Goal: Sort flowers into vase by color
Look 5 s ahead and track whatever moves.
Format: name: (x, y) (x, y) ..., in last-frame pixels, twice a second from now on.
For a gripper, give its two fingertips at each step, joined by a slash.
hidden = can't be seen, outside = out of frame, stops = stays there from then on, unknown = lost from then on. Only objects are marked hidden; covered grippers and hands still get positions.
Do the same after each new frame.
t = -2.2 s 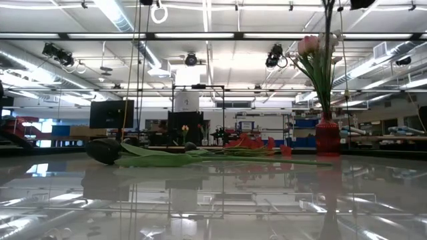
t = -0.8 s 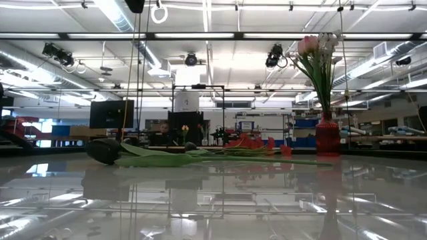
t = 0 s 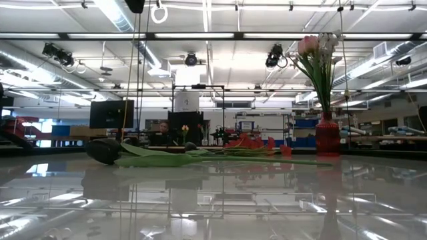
robot's left gripper: outside outside outside outside outside outside outside outside (197, 96)/(203, 90) (218, 132)/(229, 127) (221, 149)/(234, 146)
robot's right gripper: outside outside outside outside outside outside (274, 21)/(283, 37) (313, 78)/(328, 85) (321, 83)/(337, 89) (326, 82)/(342, 88) (331, 80)/(347, 87)

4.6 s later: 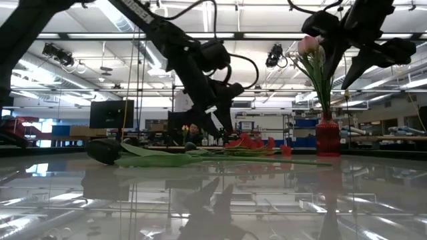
red flower sprig: (248, 147) (247, 146) (247, 147) (243, 110) (238, 91) (231, 82) (221, 48) (205, 25) (192, 11) (199, 17) (239, 34)
robot's left gripper: (218, 137)/(230, 132) (218, 151)/(231, 149) (221, 154)/(222, 154) (225, 115)/(226, 114) (215, 85)/(215, 85) (199, 78)/(199, 78) (191, 59)/(191, 58) outside outside outside outside
robot's right gripper: (327, 81)/(344, 88) (331, 79)/(347, 86) (331, 79)/(347, 86) (332, 75)/(347, 83) (318, 67)/(333, 77) (312, 64)/(326, 74) (282, 40)/(292, 54) outside outside outside outside

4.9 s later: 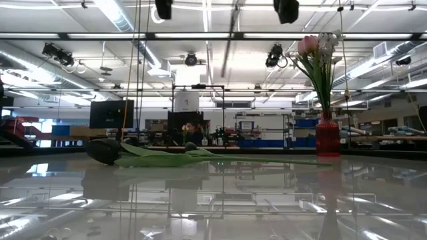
red flower sprig: (230, 37) (275, 23) (302, 15) hidden hidden hidden hidden hidden hidden hidden hidden
robot's right gripper: outside outside outside outside outside outside outside outside outside outside/(424, 28) (342, 20)/(342, 22)

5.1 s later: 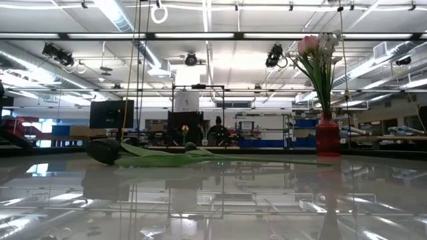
small dark tulip: (202, 152) (202, 152) (202, 152) (202, 152) (202, 152) (202, 152) (202, 152) (202, 152) (197, 152) (195, 71) hidden
robot's left gripper: outside outside outside outside outside (195, 38)/(204, 14) (171, 32)/(178, 12) (162, 41)/(170, 21) (156, 49)/(165, 30) (155, 50)/(163, 32) outside
robot's right gripper: outside/(329, 4) outside outside/(239, 3) (252, 34)/(261, 48) (252, 78)/(264, 87) (235, 114)/(245, 120) (219, 139)/(230, 143) (215, 155)/(226, 155) (219, 159)/(219, 159) (198, 80)/(198, 81) outside

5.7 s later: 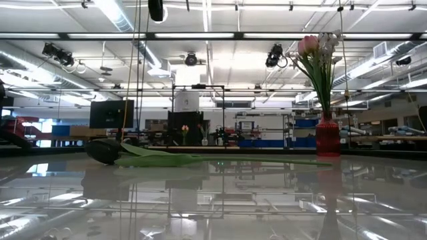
small dark tulip: hidden (178, 11) hidden (258, 19) (295, 11) (362, 28) hidden hidden hidden hidden hidden

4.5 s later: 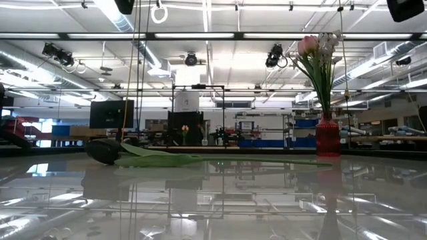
robot's right gripper: outside outside outside outside outside outside outside (382, 19)/(372, 37) outside (230, 36)/(230, 52) (220, 110)/(216, 123)

